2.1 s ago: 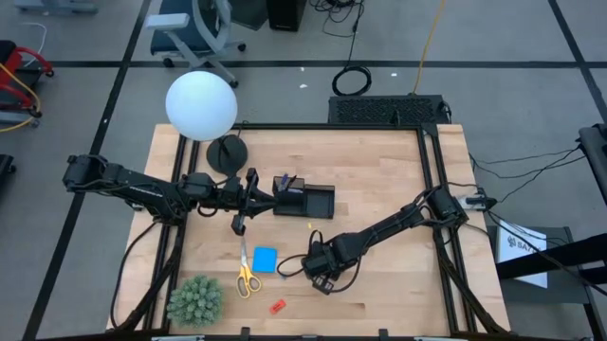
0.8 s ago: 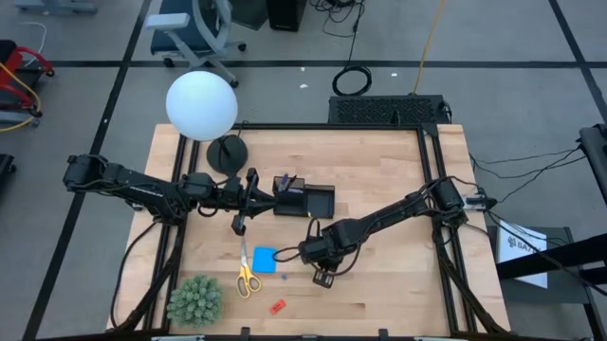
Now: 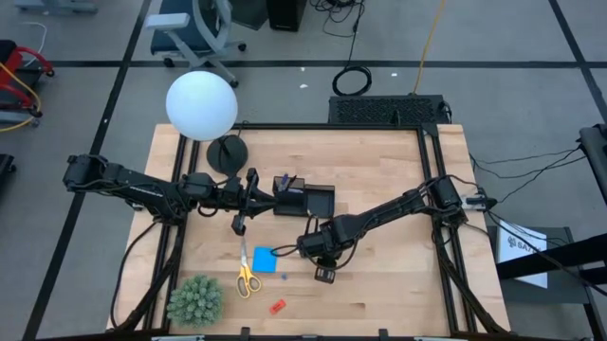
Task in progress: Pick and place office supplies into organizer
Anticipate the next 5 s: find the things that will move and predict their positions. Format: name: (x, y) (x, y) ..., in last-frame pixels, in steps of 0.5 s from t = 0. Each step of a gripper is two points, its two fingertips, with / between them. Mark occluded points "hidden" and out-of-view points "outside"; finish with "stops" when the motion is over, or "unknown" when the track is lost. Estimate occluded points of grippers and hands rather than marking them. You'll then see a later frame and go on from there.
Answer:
robot's right gripper: (323, 264)/(325, 257) (317, 263)/(319, 254) (321, 259)/(322, 253) (324, 252)/(324, 250) (323, 253)/(324, 252) (322, 244)/(322, 244) (311, 240)/(312, 239) (310, 240)/(310, 240) (309, 241)/(310, 240) (297, 242)/(297, 241) (305, 241)/(305, 241)

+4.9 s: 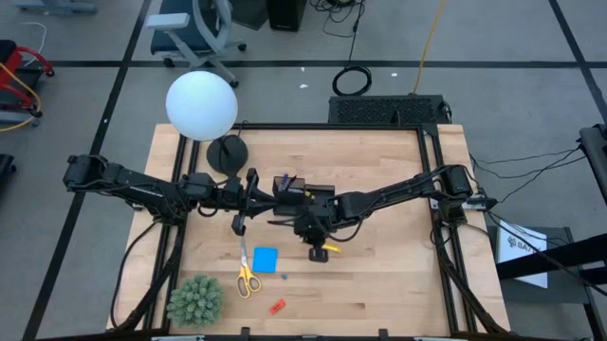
robot's right gripper: (303, 241)/(303, 241) (306, 241)/(306, 241) (323, 241)/(323, 240) (319, 247)/(319, 244) (321, 254)/(323, 246) (316, 246)/(318, 237) (316, 248)/(319, 240) stops

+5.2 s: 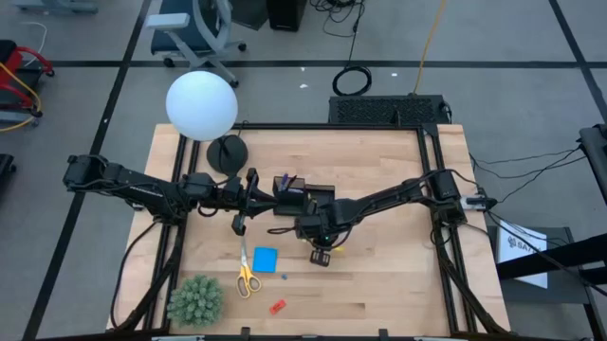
yellow pen: (323, 244) (323, 230) (315, 206) (306, 184) (299, 177) (297, 181) stops
robot's left gripper: (278, 201)/(277, 205) (278, 201)/(277, 205) (278, 201)/(277, 205) (278, 201)/(277, 205) (278, 201)/(277, 205) (272, 188)/(270, 190) (272, 184)/(270, 186) (273, 180)/(268, 188) (287, 170)/(285, 184) (287, 161)/(286, 174) (294, 162)/(292, 175)
robot's right gripper: (318, 245)/(318, 244) (318, 232)/(318, 231) (312, 208)/(312, 207) (301, 180)/(302, 179) (294, 172)/(295, 171) (293, 184)/(294, 182) stops

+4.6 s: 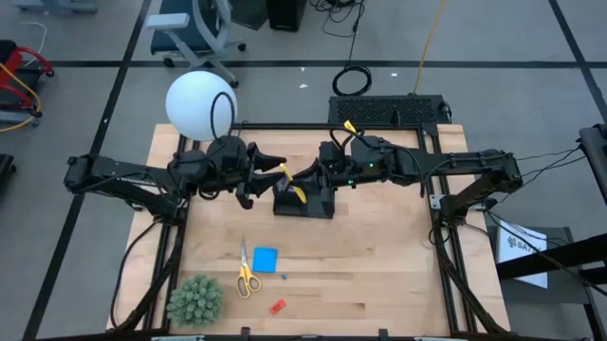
yellow pen: (294, 184) (293, 184) (293, 184) (293, 184) (290, 181) (283, 175) (280, 176) (283, 180) (287, 183) (291, 186) (295, 185)
robot's left gripper: (286, 160)/(285, 173) (297, 165)/(295, 177) (305, 166)/(305, 174) (304, 169)/(304, 170) (300, 166)/(300, 167) (290, 149)/(289, 150) (294, 159)/(294, 158) (297, 155)/(297, 155) (308, 166)/(307, 165) (310, 169)/(309, 169) (310, 170)/(309, 170)
robot's right gripper: (291, 181)/(291, 179) (290, 181)/(290, 180) (290, 181)/(290, 180) (290, 182)/(290, 181) (292, 184)/(292, 180) (307, 176)/(307, 170) (309, 193)/(308, 186) (309, 195)/(307, 181) (295, 201)/(293, 187) (282, 207)/(281, 196) (282, 202)/(282, 199)

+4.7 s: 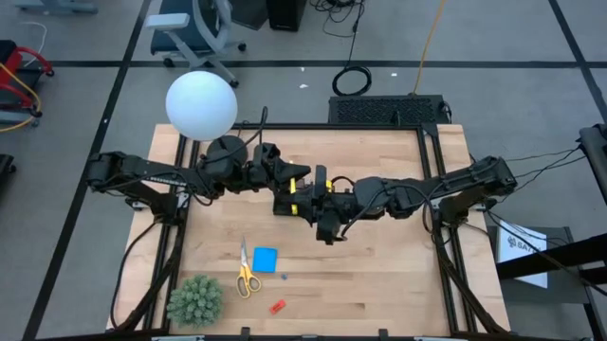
yellow pen: (293, 188) (296, 183) (299, 177) (303, 172) (309, 159) (310, 155) (306, 155) (307, 164) (306, 174) (300, 175) (295, 180)
robot's left gripper: (310, 170)/(309, 170) (311, 169)/(309, 167) (313, 167)/(308, 160) (314, 170)/(308, 164) (308, 161)/(301, 157) (289, 141)/(279, 139) (268, 130)/(254, 134) (261, 143)/(244, 150) (271, 158)/(258, 164) (273, 148)/(261, 156) (274, 151)/(264, 158)
robot's right gripper: (282, 204)/(281, 199) (282, 199)/(282, 196) (284, 190)/(284, 187) (289, 176)/(290, 173) (296, 160)/(298, 157) (307, 142)/(309, 139) (295, 143)/(296, 140) (298, 157)/(299, 155) (299, 159)/(301, 157) (292, 164)/(293, 162) (290, 169)/(291, 167)

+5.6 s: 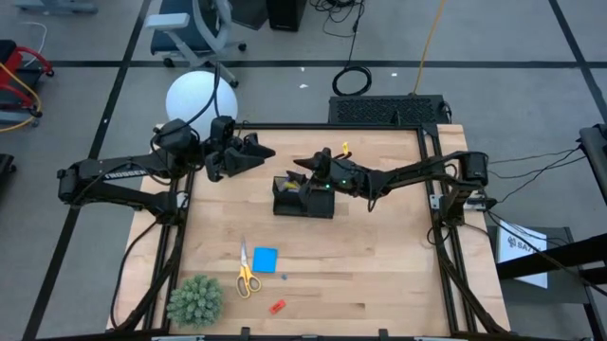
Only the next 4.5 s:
robot's left gripper: (274, 152)/(264, 160) (272, 165)/(259, 172) (271, 175)/(257, 184) (277, 192)/(267, 203) (274, 221)/(265, 233) (261, 248)/(254, 262) (257, 272)/(251, 287) (260, 263)/(254, 280) (260, 262)/(253, 278) (263, 268)/(255, 283)
robot's right gripper: (287, 170)/(293, 161) (292, 160)/(297, 151) (295, 156)/(300, 147) (298, 154)/(303, 145) (302, 154)/(307, 145) (303, 160)/(308, 153) (303, 161)/(309, 154) (304, 162)/(309, 154) (303, 170)/(307, 163) (303, 170)/(307, 163)

